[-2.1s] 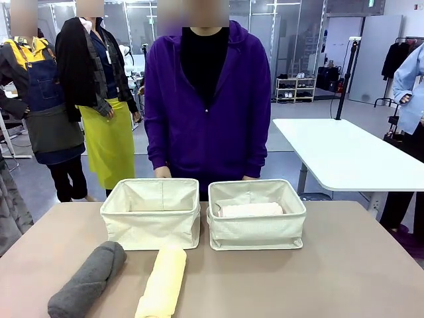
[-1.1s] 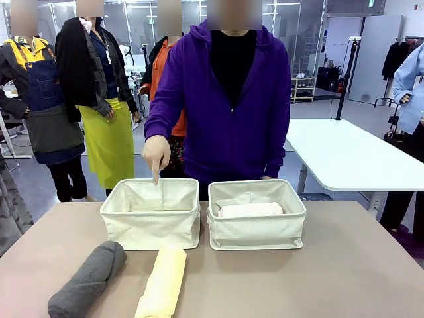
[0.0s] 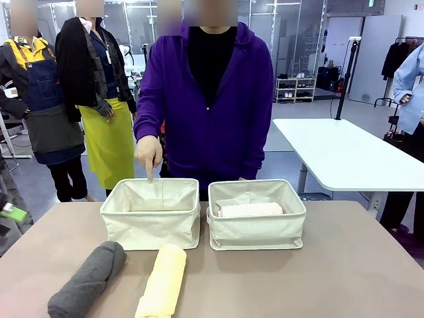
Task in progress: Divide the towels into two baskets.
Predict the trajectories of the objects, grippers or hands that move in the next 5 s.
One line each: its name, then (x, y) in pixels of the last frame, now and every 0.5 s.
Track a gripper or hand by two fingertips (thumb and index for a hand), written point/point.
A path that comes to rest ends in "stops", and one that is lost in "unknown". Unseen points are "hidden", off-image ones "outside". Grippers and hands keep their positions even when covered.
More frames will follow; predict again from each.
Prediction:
dark gray rolled towel: (87, 281) (87, 281) (87, 281) (87, 281) (88, 281) (91, 282) (91, 282) (92, 280) (90, 273) (78, 252) (110, 210)
robot's left gripper: (23, 218)/(9, 232) (67, 232)/(43, 240) (89, 245)/(64, 247) (105, 253)/(78, 250) (112, 263)/(84, 260) (115, 275)/(96, 271) (116, 274)/(99, 271) (116, 274)/(99, 271) (117, 262)/(103, 255) (106, 247)/(100, 235) (128, 199)/(132, 183)

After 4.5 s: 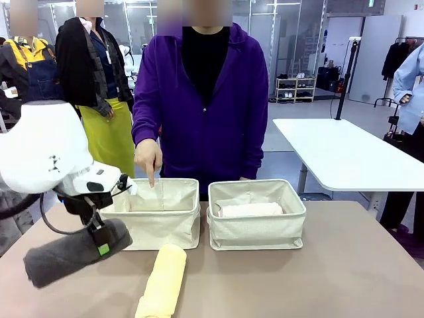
dark gray rolled towel: (78, 252) (110, 210) (138, 178) (146, 187) (150, 193) (153, 199) (158, 206) stops
human hand on the left: (156, 169)/(152, 187) (158, 168)/(153, 186) (160, 168)/(155, 185) (167, 174)/(162, 186) (175, 181)/(170, 189) (182, 184)/(176, 190) (188, 184)/(183, 191) (191, 183)/(185, 190) (187, 183)/(182, 190) (182, 183)/(177, 190) (178, 183)/(172, 190)
human hand on the right: (238, 188)/(243, 195) (238, 188)/(243, 195) (239, 188)/(244, 195) (242, 189)/(247, 195) (249, 188)/(253, 195) (255, 188)/(260, 195) (261, 188)/(265, 194) (261, 189)/(265, 195) (257, 189)/(262, 195) (253, 189)/(257, 195) (248, 189)/(253, 195)
robot's left gripper: (106, 247)/(100, 235) (128, 199)/(132, 183) (155, 184)/(157, 171) (161, 194)/(162, 182) (164, 202)/(166, 191) (163, 202)/(165, 187) (165, 200)/(167, 183) (166, 201)/(168, 185) (166, 201)/(168, 184) (166, 194)/(167, 178) (147, 176)/(141, 167)

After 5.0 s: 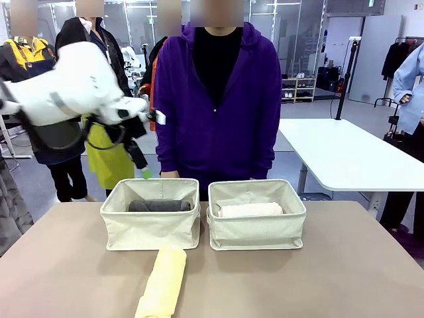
human hand on the left: (178, 183)/(172, 190) (175, 183)/(170, 191) (174, 184)/(168, 191) (174, 184)/(169, 191) (176, 184)/(171, 191) (181, 183)/(176, 190) (180, 182)/(174, 189) (183, 183)/(178, 190) (176, 182)/(171, 189) (167, 182)/(162, 190) (166, 182)/(161, 190)
human hand on the right: (248, 189)/(253, 195) (246, 189)/(251, 195) (244, 188)/(249, 195) (244, 186)/(249, 193) (247, 178)/(253, 187) (256, 161)/(264, 176) (256, 162)/(265, 178) (256, 162)/(265, 180) (252, 163)/(262, 180) (247, 162)/(257, 180) (245, 161)/(256, 179)
robot's left gripper: (147, 176)/(141, 167) (55, 175)/(58, 178) outside outside outside outside outside outside (25, 235)/(31, 238) (90, 236)/(79, 239) (145, 251)/(121, 249)

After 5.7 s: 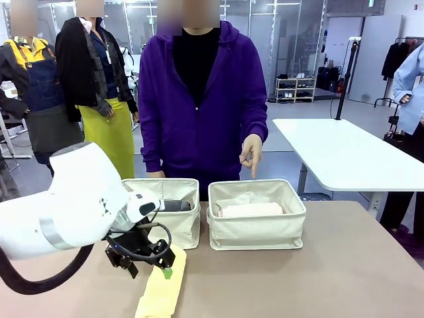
yellow rolled towel: (163, 284) (164, 285) (167, 287) (165, 277) (164, 267) (163, 258) (164, 258) (179, 236) (205, 209) (235, 183) (248, 182)
robot's left gripper: (170, 274)/(139, 273) (172, 287)/(141, 285) (177, 294)/(156, 293) (174, 294)/(169, 294) (178, 281)/(166, 278) (161, 273)/(158, 262) (161, 272)/(160, 261) (165, 260)/(165, 247) (202, 213)/(203, 202) (226, 187)/(228, 176) (238, 189)/(239, 178)

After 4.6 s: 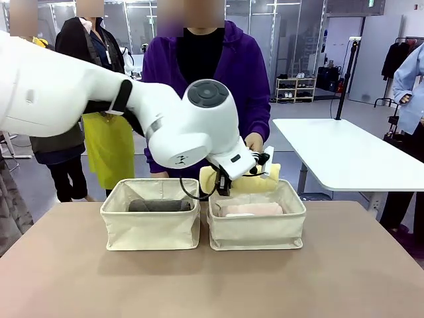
yellow rolled towel: (240, 180) (250, 183) (237, 197) (240, 200) stops
human hand on the right: (243, 159)/(254, 178) (240, 162)/(250, 178) outside outside outside outside outside outside (227, 184)/(232, 191) stops
robot's left gripper: (228, 185)/(230, 174) (239, 190)/(240, 178) (236, 198)/(236, 176) (238, 199)/(238, 174) (244, 197)/(243, 171) (242, 199)/(241, 173) (242, 197)/(241, 172) (237, 179)/(228, 156) (236, 179)/(224, 158) stops

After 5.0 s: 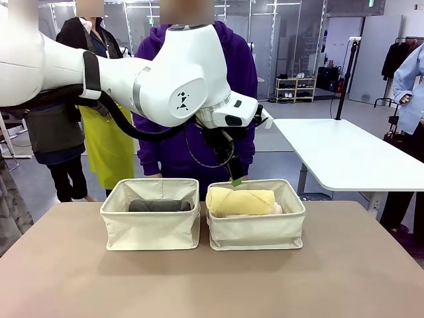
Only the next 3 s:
robot's left gripper: (236, 181)/(223, 161) (221, 180)/(202, 171) (158, 176)/(144, 182) (70, 174)/(62, 191) outside outside outside

